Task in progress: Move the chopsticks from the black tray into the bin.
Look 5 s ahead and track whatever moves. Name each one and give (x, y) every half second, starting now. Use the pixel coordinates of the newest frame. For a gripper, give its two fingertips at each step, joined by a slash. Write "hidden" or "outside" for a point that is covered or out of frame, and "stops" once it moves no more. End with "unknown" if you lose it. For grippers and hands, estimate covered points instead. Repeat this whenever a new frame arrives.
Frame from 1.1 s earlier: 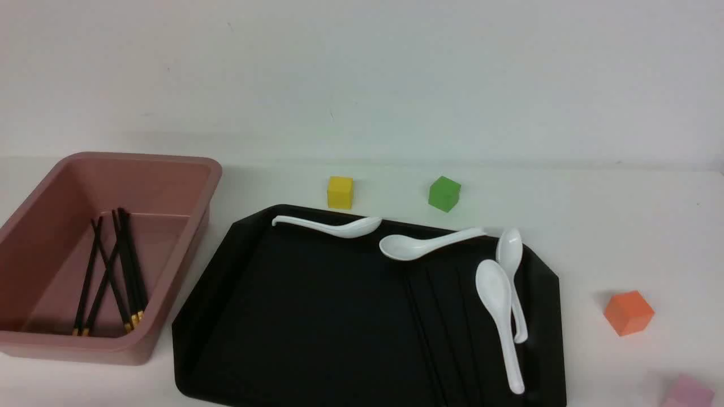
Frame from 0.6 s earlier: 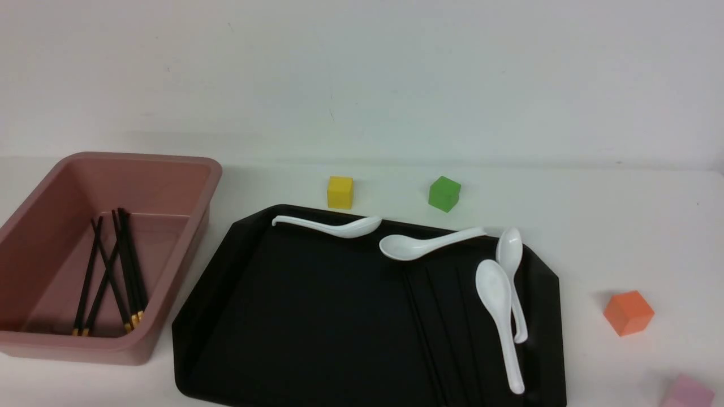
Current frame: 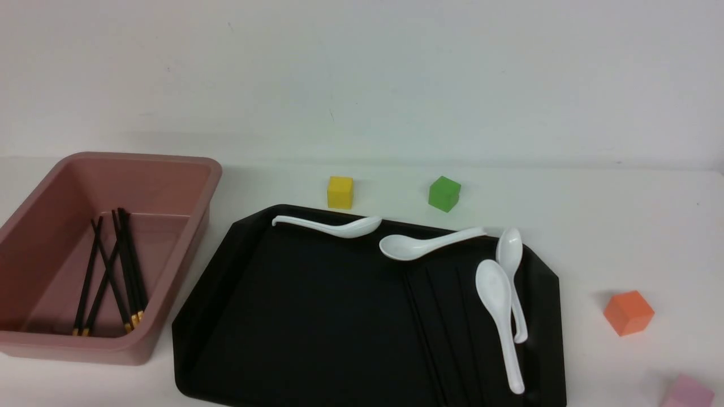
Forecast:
pair of black chopsticks with gold bands: (425, 345) (425, 345) (425, 345) (425, 345) (425, 345) (425, 345) (425, 345) (425, 345) (425, 345) (357, 296) (211, 212)
robot's right gripper: outside outside outside outside outside (480, 385)/(487, 382) (415, 373)/(448, 361) (419, 387)/(451, 375) (431, 385)/(444, 380) (416, 355)/(430, 350) (166, 187)/(181, 188)

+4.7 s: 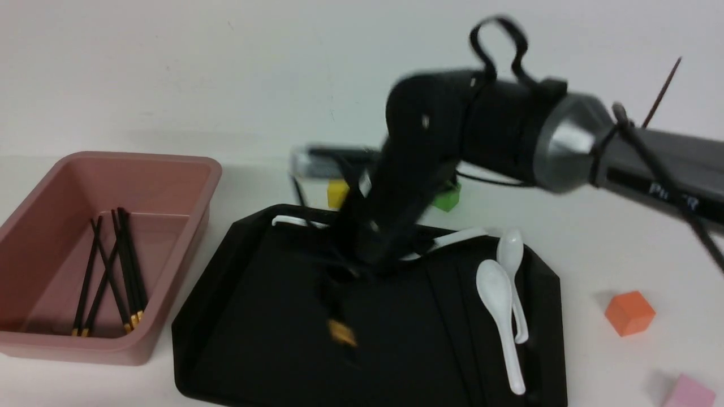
pair of black chopsticks with gold bands: (324, 271) (113, 160) (104, 231) (121, 278) stops
robot's right gripper: (324, 294)/(339, 293) (90, 180)/(105, 179) (75, 248)/(100, 237) (196, 136)/(202, 133) outside outside (702, 381)/(703, 380) outside outside outside outside

